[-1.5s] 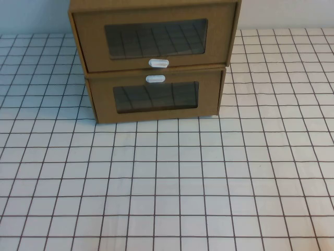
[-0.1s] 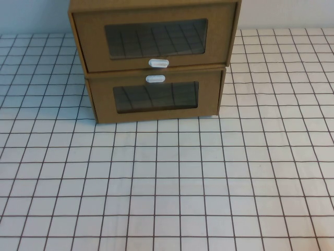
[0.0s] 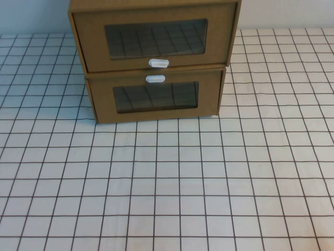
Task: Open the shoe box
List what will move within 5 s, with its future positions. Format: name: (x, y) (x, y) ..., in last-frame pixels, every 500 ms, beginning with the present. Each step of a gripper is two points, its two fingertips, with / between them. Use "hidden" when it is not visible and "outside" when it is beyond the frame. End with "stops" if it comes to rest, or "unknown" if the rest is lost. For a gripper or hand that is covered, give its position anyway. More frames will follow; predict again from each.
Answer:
right gripper: outside outside outside outside outside outside outside outside (296, 110)/(298, 121) (176, 119)/(188, 86) (159, 100)/(168, 74)

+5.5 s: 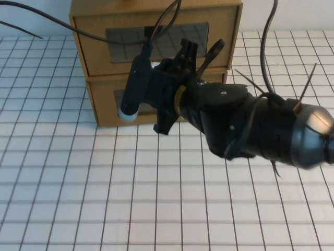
brown cardboard shoe box drawer: (156, 32) (156, 32) (156, 32) (156, 32) (156, 32) (156, 32) (158, 42) (162, 63) (165, 81) (165, 84) (165, 88)
right gripper: (157, 84)/(162, 63) (156, 80)/(160, 65) (156, 77)/(160, 64) (160, 76)/(162, 64) (161, 74)/(163, 64) (161, 72)/(162, 64) (162, 84)/(163, 76) (171, 125)/(172, 117) (177, 159)/(178, 150) outside outside

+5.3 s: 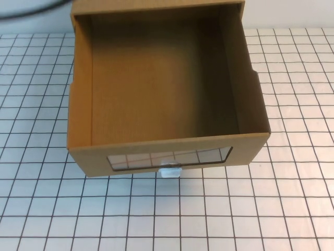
left gripper: outside outside outside (0, 199)/(3, 198) (0, 199)/(3, 198) (0, 199)/(3, 198) (0, 199)/(3, 198) outside outside (0, 232)/(3, 231) (0, 232)/(3, 231)

